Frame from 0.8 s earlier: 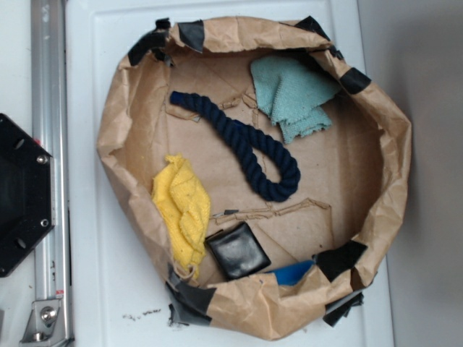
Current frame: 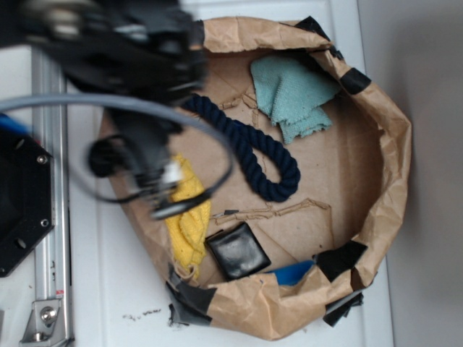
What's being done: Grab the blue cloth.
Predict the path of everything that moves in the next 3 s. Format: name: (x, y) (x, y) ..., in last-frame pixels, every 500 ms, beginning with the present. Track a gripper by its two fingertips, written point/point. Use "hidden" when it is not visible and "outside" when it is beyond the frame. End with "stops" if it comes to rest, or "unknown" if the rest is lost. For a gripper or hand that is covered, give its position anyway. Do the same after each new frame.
black robot gripper: (148, 116)/(187, 101) (184, 118)/(224, 102) (219, 121)/(261, 102) (249, 121)/(293, 101) (260, 111)/(301, 93) (270, 100)/(310, 86) (276, 94)/(315, 81)

